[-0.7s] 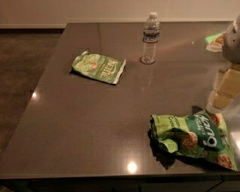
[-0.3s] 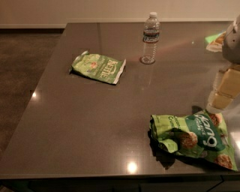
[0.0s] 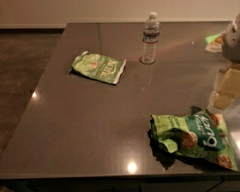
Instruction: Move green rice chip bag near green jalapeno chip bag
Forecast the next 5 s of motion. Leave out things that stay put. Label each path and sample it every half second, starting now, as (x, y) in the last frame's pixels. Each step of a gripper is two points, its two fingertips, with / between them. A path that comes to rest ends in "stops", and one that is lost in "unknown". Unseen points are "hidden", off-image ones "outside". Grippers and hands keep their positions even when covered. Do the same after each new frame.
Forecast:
green Dang rice chip bag: (195, 138) (195, 138) (195, 138) (195, 138) (195, 138) (195, 138) (194, 137) (182, 119) (170, 101) (151, 88) (132, 78)
robot gripper with tan fingers: (213, 111)/(207, 49) (215, 128)/(203, 63) (214, 144)/(197, 77) (211, 157)/(191, 89) (209, 163)/(188, 97) (202, 155)/(186, 108) (196, 147)/(187, 115) (183, 127)/(178, 100) (170, 108)/(170, 84) (149, 94)/(152, 73) (130, 83)/(134, 66)

